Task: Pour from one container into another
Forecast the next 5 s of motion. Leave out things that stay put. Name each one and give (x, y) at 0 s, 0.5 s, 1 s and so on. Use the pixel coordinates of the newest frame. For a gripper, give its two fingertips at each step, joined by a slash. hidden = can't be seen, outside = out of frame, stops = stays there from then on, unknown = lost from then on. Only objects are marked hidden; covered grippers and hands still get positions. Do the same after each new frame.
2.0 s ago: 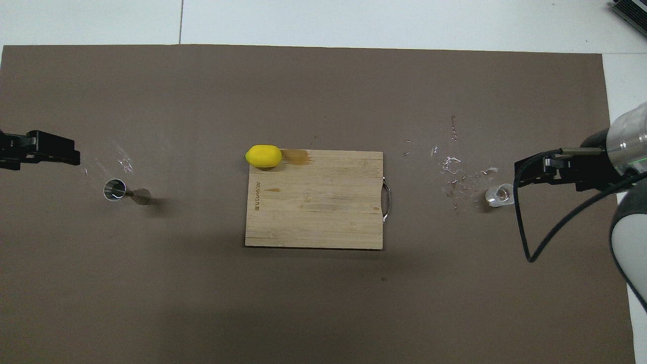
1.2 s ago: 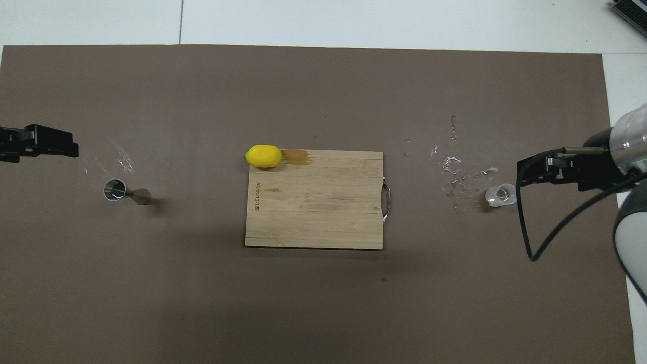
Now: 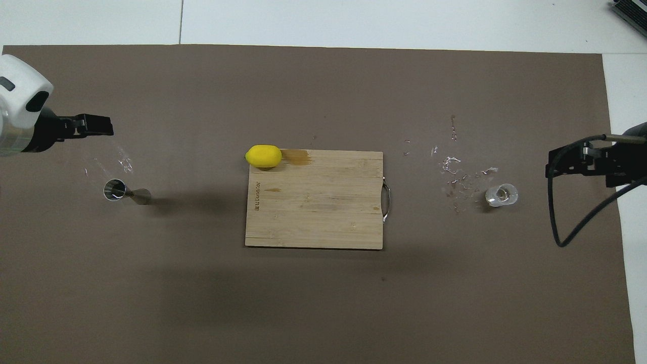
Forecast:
robot's left gripper: (108, 129)/(62, 135) (90, 143)/(49, 159) (65, 150)/(42, 170) (50, 149)/(45, 163) (51, 168)/(56, 166) (54, 176)/(62, 158) (63, 192)/(67, 160) (83, 201)/(89, 167) (89, 212)/(95, 177) (115, 209)/(122, 173) (126, 212)/(135, 176)

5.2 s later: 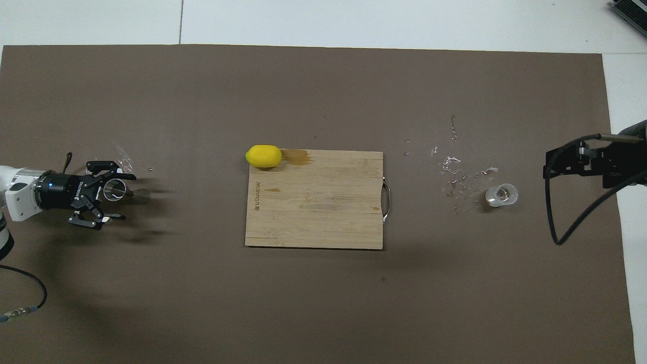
metal jigger: (125, 192) (125, 192) (125, 192) (125, 192) (128, 182) (148, 158) (196, 145) (266, 137) (307, 143) (315, 160) (336, 177)
robot's left gripper: (123, 215)/(133, 178) (114, 214)/(122, 178) (117, 208)/(124, 176) (120, 203)/(125, 179) (127, 191)/(131, 170) (132, 170)/(136, 145) (193, 157)/(197, 132) (282, 147)/(283, 122) (318, 156)/(317, 134) (322, 177)/(319, 157) (347, 182)/(343, 163)

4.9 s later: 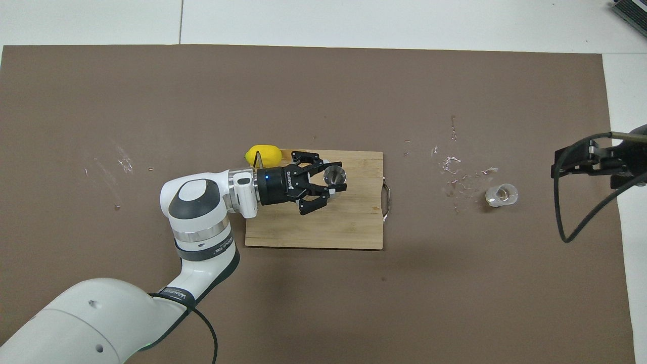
small clear glass: (501, 195) (501, 195) (501, 195) (501, 195) (501, 195) (501, 195) (501, 195) (501, 195) (501, 195) (486, 189) (466, 182)
robot's left gripper: (345, 182)/(340, 164) (352, 182)/(347, 163) (355, 186)/(350, 167) (351, 193)/(341, 160) (331, 195)/(323, 160) (278, 206)/(276, 169) (196, 224)/(201, 186) (116, 222)/(128, 182) (48, 212)/(67, 169) (17, 209)/(37, 163) (38, 193)/(40, 148)
robot's right gripper: (612, 182)/(556, 172) (610, 183)/(554, 173) (609, 181)/(553, 171) (602, 190)/(551, 165) (567, 200)/(537, 161) (562, 203)/(549, 163) (545, 200)/(539, 164) (520, 208)/(516, 174) (501, 211)/(497, 178) (495, 204)/(493, 185) (491, 197)/(489, 177)

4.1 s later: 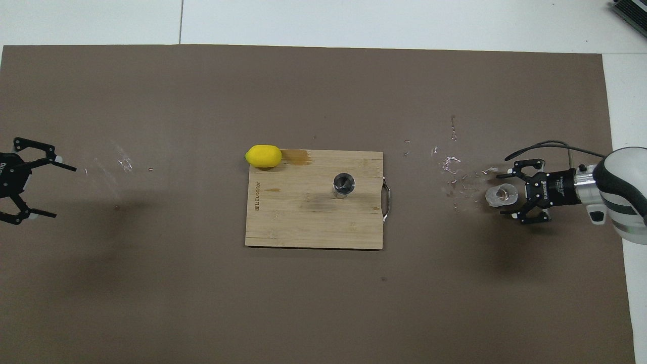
small clear glass: (501, 195) (482, 188) (463, 181) (444, 174) (425, 167) (404, 161) (380, 164) (366, 173) hidden hidden hidden
robot's left gripper: (39, 210)/(58, 167) (20, 209)/(39, 163) (44, 188)/(43, 144) (67, 176)/(38, 144) (67, 176)/(38, 144) (70, 175)/(37, 145) stops
robot's right gripper: (500, 210)/(497, 178) (496, 204)/(494, 185) (487, 196)/(485, 176) (459, 189)/(457, 168) (444, 179)/(442, 157) (404, 176)/(403, 154) (374, 178)/(372, 156) (369, 183)/(366, 161) (368, 186)/(363, 165) stops

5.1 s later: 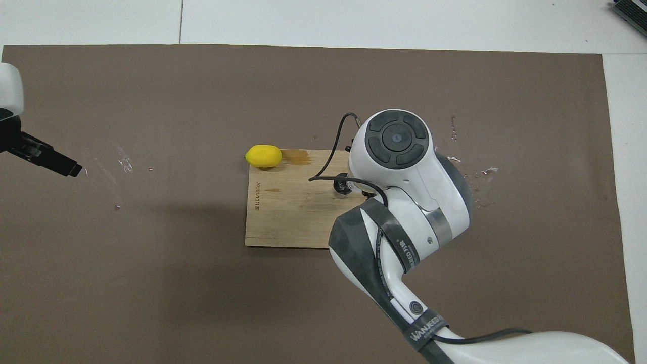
small clear glass: hidden hidden hidden hidden hidden hidden hidden hidden (472, 173) (479, 178) (490, 185)
robot's left gripper: (74, 169)/(33, 149) (75, 169)/(33, 150) (75, 169)/(33, 150) (77, 167)/(33, 152) (78, 166)/(33, 152) (78, 166)/(33, 152) (79, 162)/(32, 153) stops
robot's right gripper: (367, 189)/(361, 168) (369, 188)/(362, 167) (368, 188)/(360, 167) (371, 185)/(363, 165) (372, 184)/(364, 163) (368, 187)/(363, 165) (377, 179)/(375, 157) (415, 172)/(412, 151) (454, 180)/(452, 159) (483, 194)/(479, 174) (493, 202)/(489, 184)

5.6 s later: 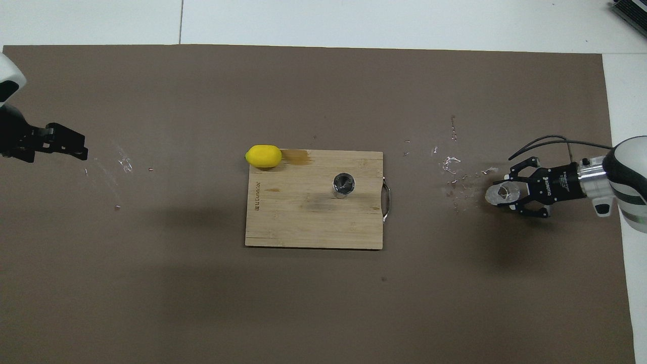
robot's left gripper: (83, 150)/(32, 158) (83, 156)/(30, 170) (72, 166)/(16, 181) (64, 166)/(7, 183) (63, 168)/(10, 185) (62, 169)/(9, 186) (87, 169)/(34, 183) (85, 169)/(32, 184) (85, 169)/(32, 183) (89, 165)/(36, 180) (89, 152)/(37, 166)
robot's right gripper: (499, 203)/(495, 184) (510, 208)/(504, 176) (532, 201)/(523, 163) (523, 212)/(495, 182) (514, 206)/(475, 190) (528, 181)/(483, 170) (560, 169)/(508, 158) (583, 167)/(526, 157) (574, 172)/(518, 163) (573, 169)/(517, 162) (571, 171)/(516, 170)

